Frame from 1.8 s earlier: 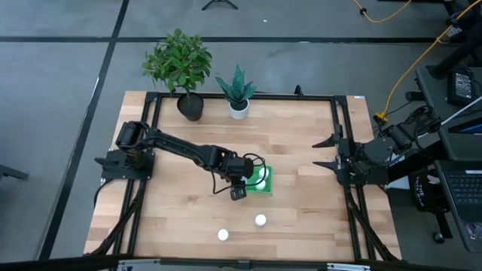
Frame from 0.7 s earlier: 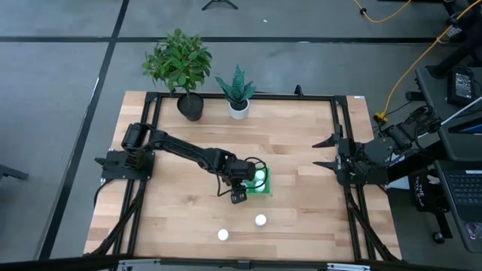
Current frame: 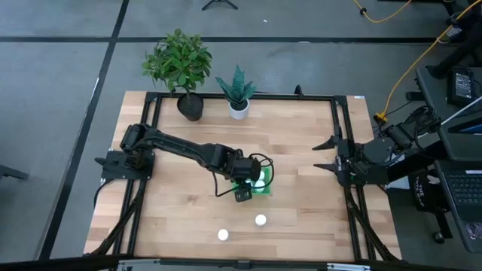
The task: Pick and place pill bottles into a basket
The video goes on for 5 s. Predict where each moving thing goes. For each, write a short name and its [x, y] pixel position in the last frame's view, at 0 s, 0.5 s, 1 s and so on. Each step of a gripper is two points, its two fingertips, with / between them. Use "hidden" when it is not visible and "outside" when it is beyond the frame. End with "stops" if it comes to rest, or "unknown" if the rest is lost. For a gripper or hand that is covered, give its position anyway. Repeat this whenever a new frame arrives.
white pill bottle: [261, 220] [261, 220] [261, 220] [261, 220] hidden hidden hidden hidden hidden hidden [265, 184]
robot's left gripper: [248, 173]/[250, 186] [256, 157]/[262, 171] [227, 163]/[233, 178] [219, 175]/[224, 192] [218, 179]/[223, 195] [216, 183]/[220, 200] [215, 186]/[219, 203] [215, 186]/[219, 203] [215, 186]/[219, 203] [214, 183]/[219, 200] [202, 171]/[208, 187]
robot's right gripper: [313, 166]/[312, 150] [299, 194]/[294, 179] [275, 206]/[270, 186] [266, 222]/[267, 201] [263, 232]/[264, 212] [259, 230]/[260, 211] [260, 231]/[261, 212] [261, 228]/[261, 215] [261, 227]/[261, 217] [263, 223]/[264, 214] [268, 193]/[270, 183]

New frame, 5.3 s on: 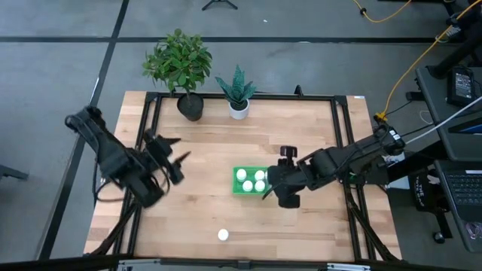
white pill bottle: [269, 175] hidden hidden hidden hidden hidden hidden hidden [253, 175] stops
robot's left gripper: [182, 140]/[190, 152] [190, 152]/[191, 165] [193, 147]/[195, 160] stops
robot's right gripper: [275, 182]/[275, 172] [270, 162]/[269, 152] [256, 159]/[256, 149] [251, 169]/[251, 160] [250, 173]/[250, 164] [250, 173]/[249, 164] [254, 176]/[253, 167] [253, 177]/[252, 169] stops

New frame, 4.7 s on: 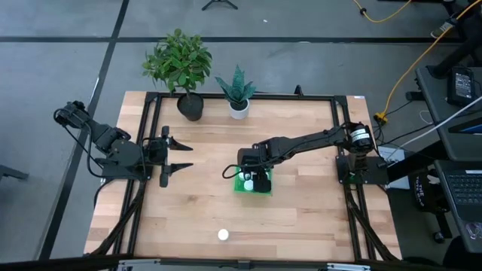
robot's left gripper: [194, 150]/[194, 164] [194, 150]/[194, 164] [194, 150]/[194, 164] [194, 151]/[194, 164] [194, 149]/[194, 163] [205, 172]/[201, 187] [217, 183]/[212, 202] [231, 213]/[228, 233] [223, 228]/[222, 248] [225, 224]/[225, 242] [223, 224]/[223, 236]
robot's right gripper: [255, 179]/[254, 169] [255, 180]/[255, 170] [255, 179]/[255, 169] [255, 179]/[254, 167] [256, 162]/[257, 148] [282, 155]/[283, 140] [288, 163]/[288, 149] [292, 170]/[289, 154] stops

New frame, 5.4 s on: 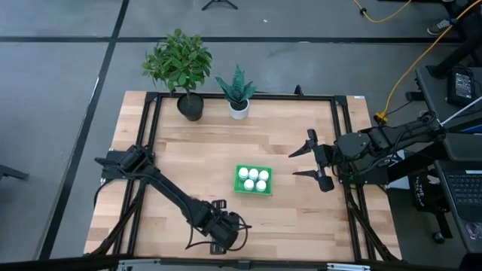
robot's left gripper: [227, 225]/[227, 234] [233, 204]/[234, 213] [238, 185]/[238, 194] [238, 180]/[237, 190] [240, 181]/[240, 190] [240, 179]/[240, 188] [238, 178]/[237, 187] [238, 179]/[238, 187] stops

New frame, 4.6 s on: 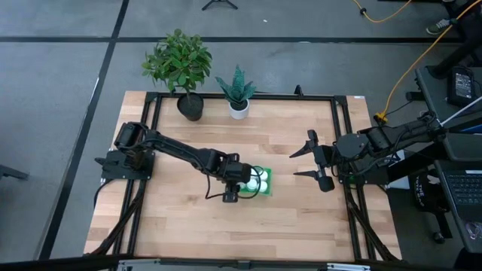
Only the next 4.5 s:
robot's left gripper: [241, 178]/[240, 187] [241, 178]/[241, 191] [247, 147]/[250, 164] [195, 103]/[204, 120] [178, 113]/[189, 124] [192, 136]/[198, 146] [198, 133]/[199, 144] [189, 127]/[192, 138] [191, 132]/[194, 144] [192, 133]/[195, 145]
robot's right gripper: [294, 174]/[290, 158] [294, 174]/[290, 158] [294, 172]/[291, 156] [313, 141]/[314, 129] [316, 141]/[316, 132] [302, 146]/[303, 138] [303, 139]/[306, 131] stops

